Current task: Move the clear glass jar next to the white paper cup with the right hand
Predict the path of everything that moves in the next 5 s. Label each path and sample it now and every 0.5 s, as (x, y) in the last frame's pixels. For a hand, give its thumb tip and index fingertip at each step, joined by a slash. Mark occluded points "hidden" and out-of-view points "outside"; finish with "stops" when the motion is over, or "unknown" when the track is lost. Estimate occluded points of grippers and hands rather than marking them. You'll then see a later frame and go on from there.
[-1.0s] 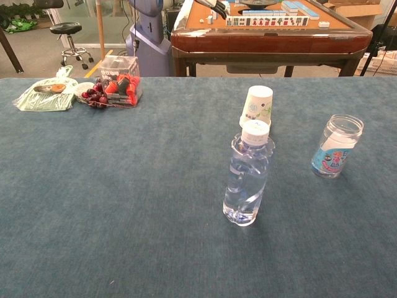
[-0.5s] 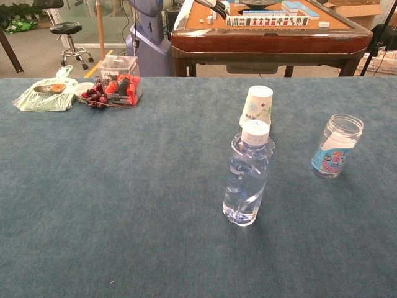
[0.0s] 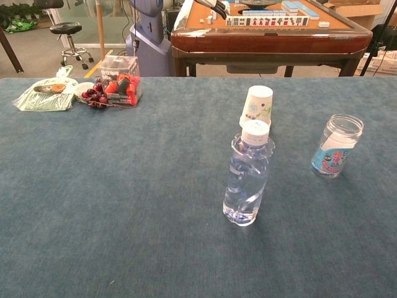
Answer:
clear glass jar with blue label: (337, 147) (337, 147) (337, 147) (332, 147) (321, 147) (300, 147) (282, 147) (274, 148) (275, 148) (271, 146) (261, 142)
right robot hand: outside outside (373, 141)/(342, 74) (354, 145)/(322, 81) (338, 146)/(304, 84) (315, 145)/(281, 85) (297, 143)/(262, 82) (291, 144)/(258, 79) (293, 151)/(260, 84) (285, 157)/(249, 92) (273, 154)/(236, 92)

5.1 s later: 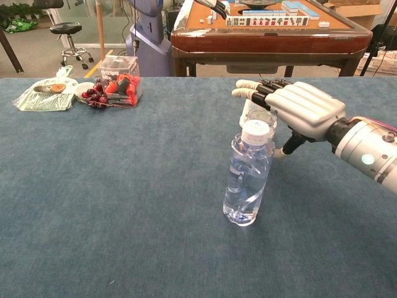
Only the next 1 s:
right robot hand: (270, 153)/(233, 92) (318, 142)/(277, 70) outside

